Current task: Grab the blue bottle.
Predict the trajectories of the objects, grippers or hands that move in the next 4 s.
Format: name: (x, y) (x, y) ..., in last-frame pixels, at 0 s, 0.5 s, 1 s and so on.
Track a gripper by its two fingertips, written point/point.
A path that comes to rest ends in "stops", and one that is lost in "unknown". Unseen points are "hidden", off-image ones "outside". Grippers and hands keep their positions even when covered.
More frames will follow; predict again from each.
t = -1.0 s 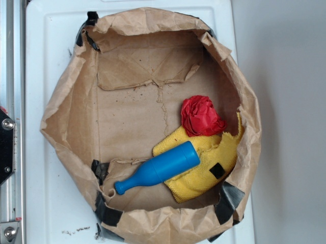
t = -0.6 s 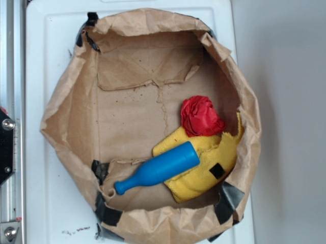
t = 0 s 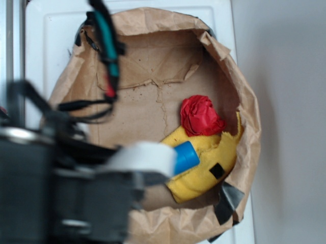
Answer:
blue plastic bottle: (160, 167) (160, 167) (160, 167) (161, 167) (164, 167) (168, 167) (171, 168) (185, 149) (186, 117)
black robot gripper: (79, 175)/(84, 234) (149, 131)/(158, 188) (163, 121)/(172, 175) (159, 127)/(169, 178) (159, 138)/(169, 181) (159, 150)/(170, 184) (159, 160)/(170, 184) (173, 138)/(186, 165) (173, 108)/(190, 135)

